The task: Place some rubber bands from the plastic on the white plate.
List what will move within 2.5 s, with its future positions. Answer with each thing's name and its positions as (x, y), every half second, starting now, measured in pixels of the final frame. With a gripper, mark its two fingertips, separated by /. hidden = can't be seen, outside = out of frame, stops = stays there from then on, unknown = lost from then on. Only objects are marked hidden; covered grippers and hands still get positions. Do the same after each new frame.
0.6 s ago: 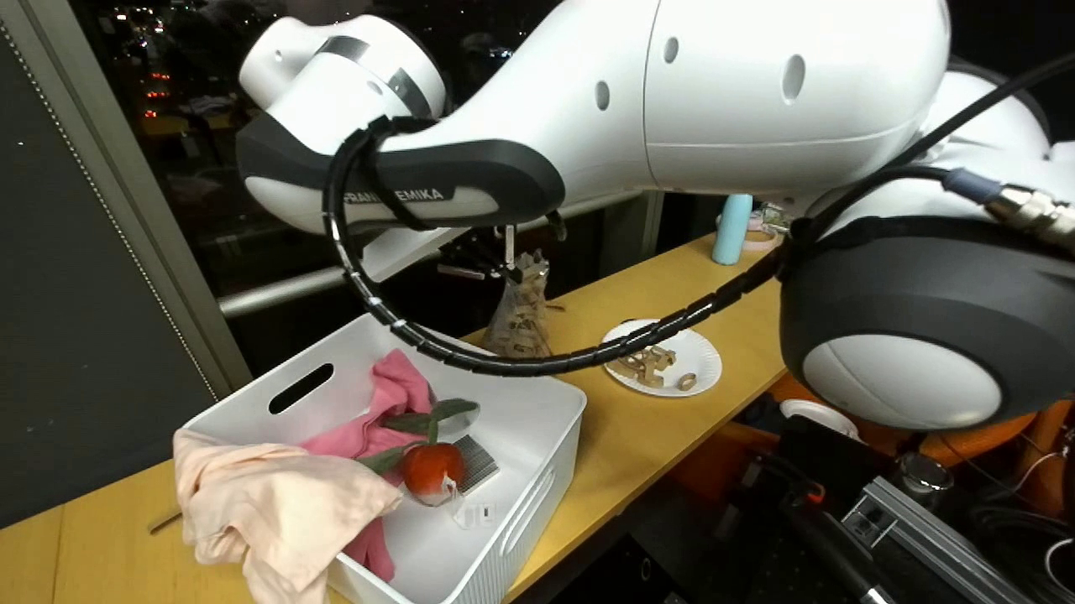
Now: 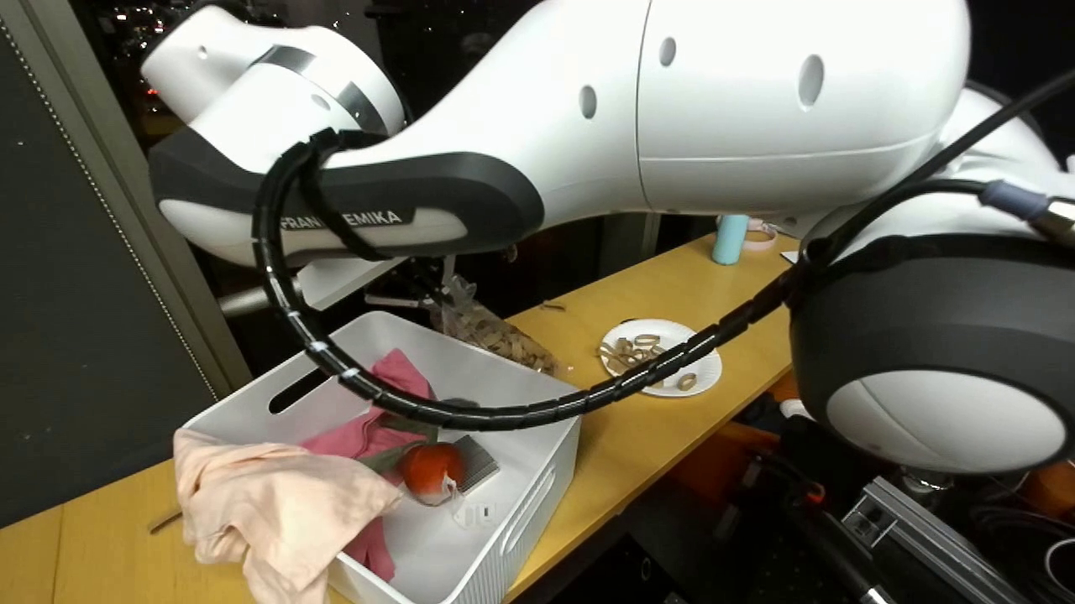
clear plastic bag of rubber bands: (489, 332) (479, 342) (478, 347) (496, 349) (517, 356) (531, 361)
white plastic basket: (400, 468) (389, 476) (382, 479) (382, 477) (378, 481) (375, 483)
peach cloth: (274, 508) (263, 517) (252, 523) (250, 525) (240, 531) (233, 535)
pink cloth: (373, 445) (362, 452) (354, 459) (353, 459) (348, 462) (344, 465)
red plush fruit with green leaves: (430, 461) (421, 470) (415, 476) (414, 478) (408, 486) (405, 492)
gripper: (453, 300)/(452, 301) (419, 326)/(419, 326) (434, 338)/(433, 338) (476, 349)/(475, 349) (500, 383)/(499, 383) (520, 381)/(495, 400)

